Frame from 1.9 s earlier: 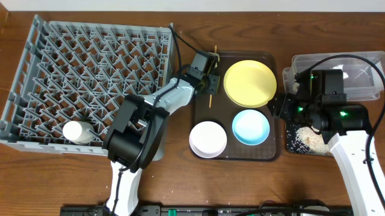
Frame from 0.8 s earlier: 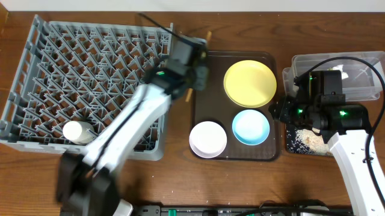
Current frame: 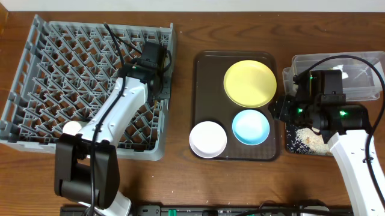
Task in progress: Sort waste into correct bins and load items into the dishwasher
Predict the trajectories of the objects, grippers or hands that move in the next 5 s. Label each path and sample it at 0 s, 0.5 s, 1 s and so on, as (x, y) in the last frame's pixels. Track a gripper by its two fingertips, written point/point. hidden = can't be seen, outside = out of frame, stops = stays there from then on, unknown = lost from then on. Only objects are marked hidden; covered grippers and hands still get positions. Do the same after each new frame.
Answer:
wooden chopstick: (158, 84) (154, 98) (153, 103) stops
robot's left gripper: (156, 89)/(160, 90) (147, 90)/(160, 90) (113, 99)/(147, 101) (103, 107)/(139, 109) stops
robot's right gripper: (270, 106)/(282, 110) (269, 105)/(282, 108) (269, 85)/(292, 81) (265, 102)/(296, 97) (265, 113)/(296, 109) (278, 116)/(317, 101) (269, 133)/(303, 121) (264, 130)/(296, 119) stops

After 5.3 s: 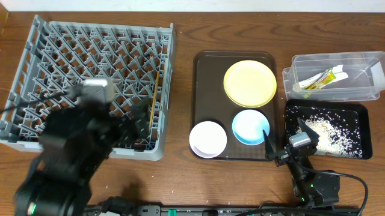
light blue bowl: (251, 127) (251, 127) (251, 127) (251, 127) (231, 107) (202, 83) (159, 63) (134, 51) (136, 54) (140, 58) (147, 62)
robot's left gripper: (117, 96)/(151, 99) (178, 96)/(204, 100) (222, 98)/(239, 107) (234, 117)/(242, 123) (233, 117)/(234, 118) (153, 62)/(154, 62) (114, 46)/(115, 46) (123, 47)/(124, 48) (121, 48)/(122, 48) (129, 52)/(130, 52) (155, 53)/(162, 57)

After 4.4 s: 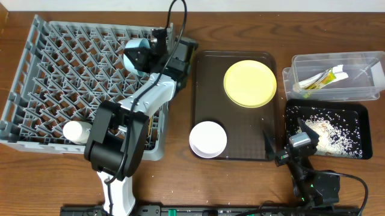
light blue bowl: (138, 57) (145, 61) (152, 65) (155, 67) stops
white bowl: (208, 139) (208, 139) (208, 139) (208, 139) (210, 139) (213, 139) (221, 141) (218, 135) (173, 106) (127, 89) (130, 94)
robot's left gripper: (126, 51)/(127, 52) (150, 52)/(157, 56) (165, 62)/(175, 68) (182, 101)/(197, 105) (184, 134)/(197, 136) (198, 130)/(206, 131) (205, 137)/(211, 138) (205, 140)/(206, 140) (147, 93)/(148, 93) (114, 83)/(115, 83) (119, 89)/(119, 90)

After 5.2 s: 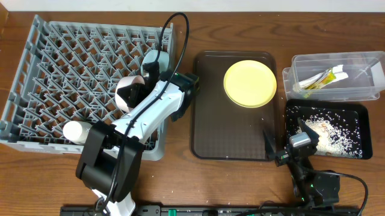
white bowl: (131, 94) (130, 95) (134, 98) (138, 101) (142, 104) (147, 107) (147, 107) (147, 107) hidden hidden (147, 107)
yellow plate: (250, 83) (250, 83) (250, 83) (250, 83) (250, 83) (250, 83) (250, 83) (250, 83) (250, 83) (250, 83) (234, 86)
robot's left gripper: (119, 92)/(120, 92) (118, 93)/(119, 93) (117, 96)/(118, 96) (130, 106)/(136, 110) (136, 119)/(147, 123) (138, 111)/(164, 108) (125, 102)/(157, 96) (127, 99)/(159, 95) (145, 102)/(174, 105) (173, 100)/(199, 106) (161, 94)/(185, 95)
robot's right gripper: (264, 130)/(296, 119) (264, 130)/(296, 119) (264, 130)/(296, 119) (264, 130)/(296, 119) (264, 130)/(296, 119) (264, 130)/(296, 119) (260, 133)/(290, 120) (260, 121)/(289, 115) (248, 86)/(270, 90) (254, 100)/(265, 108) (255, 102)/(255, 102)

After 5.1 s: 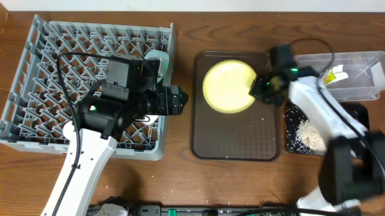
yellow plate: (230, 86) (216, 87) (202, 88) (187, 89) (149, 78) (131, 74) (134, 79) (135, 81) stops
robot's left gripper: (164, 95)/(187, 96) (183, 87)/(203, 92) (199, 93)/(206, 96) (170, 89)/(174, 90) (113, 76)/(117, 77) (126, 70)/(129, 71) (120, 73)/(125, 75) (118, 68)/(144, 77) (141, 86)/(171, 94) (135, 99)/(169, 103) (135, 99)/(170, 103)
robot's right gripper: (255, 94)/(255, 94) (258, 82)/(258, 82) (241, 84)/(242, 84) (261, 80)/(277, 77) (308, 94)/(338, 109) (310, 93)/(340, 109) (310, 93)/(340, 109) (310, 93)/(340, 109) (277, 97)/(305, 98) (261, 106)/(288, 100) (267, 98)/(298, 86)

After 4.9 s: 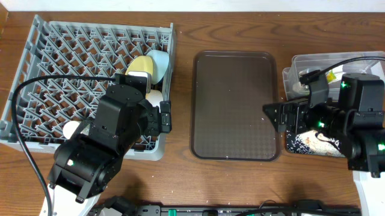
robot's left gripper: (135, 99)/(170, 103) (135, 99)/(170, 103) (135, 99)/(170, 103) (135, 99)/(170, 103) (135, 99)/(170, 103) (102, 95)/(136, 90) (89, 118)/(122, 113) (100, 123)/(129, 119) (103, 125)/(132, 120) stops
robot's right gripper: (265, 105)/(294, 98) (266, 130)/(298, 112) (264, 132)/(296, 119) stops

